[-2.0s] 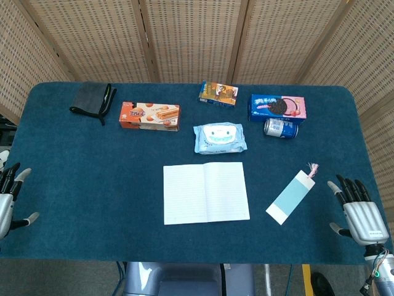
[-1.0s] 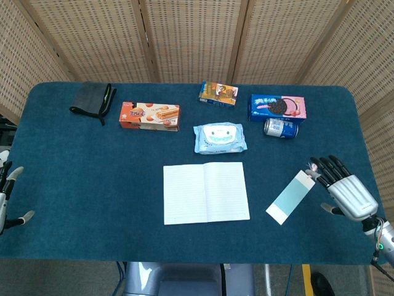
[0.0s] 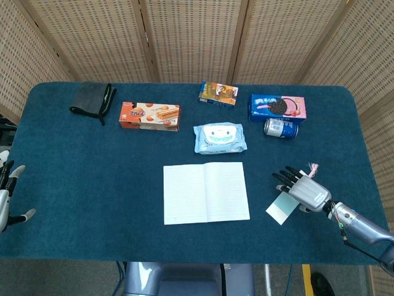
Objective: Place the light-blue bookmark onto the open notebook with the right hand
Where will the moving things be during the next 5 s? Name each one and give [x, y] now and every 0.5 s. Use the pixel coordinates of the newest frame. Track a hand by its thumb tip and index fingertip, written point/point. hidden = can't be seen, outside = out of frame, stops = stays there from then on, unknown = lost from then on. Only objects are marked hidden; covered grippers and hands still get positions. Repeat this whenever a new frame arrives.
light-blue bookmark with pink tassel: [291, 197] [291, 197] [291, 197] [294, 199] [289, 190] [273, 174] [246, 171] [222, 177] [207, 187] [201, 191] [195, 192]
right robot hand: [300, 207]/[276, 187] [302, 209]/[279, 189] [301, 210]/[278, 191] [299, 210]/[280, 193] [294, 201]/[277, 184] [273, 185]/[258, 172] [243, 186]/[229, 177] [218, 192]/[205, 188] [205, 202]/[191, 200] [200, 205]/[186, 205] [192, 207]/[175, 205]

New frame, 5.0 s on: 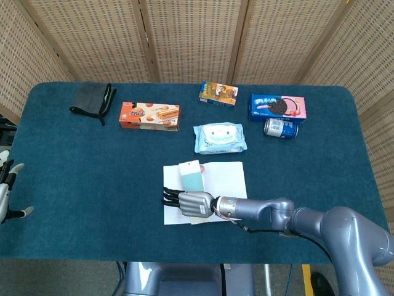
light-blue bookmark with pink tassel: [195, 192] [188, 187] [188, 187] [188, 187] [188, 187] [188, 187] [190, 189] [195, 192] stops
right robot hand: [192, 207]/[175, 205] [185, 202]/[167, 199] [188, 196]/[171, 184] [203, 195]/[185, 184] [202, 196]/[186, 187] [199, 201]/[182, 192] [201, 204]/[184, 195] [205, 207]/[188, 198] stops

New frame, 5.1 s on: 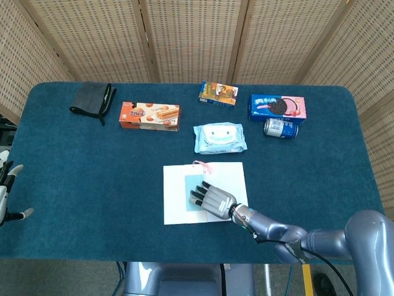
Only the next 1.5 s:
right robot hand: [206, 208]/[190, 199] [204, 207]/[187, 198] [221, 196]/[204, 177] [249, 179]/[233, 149]

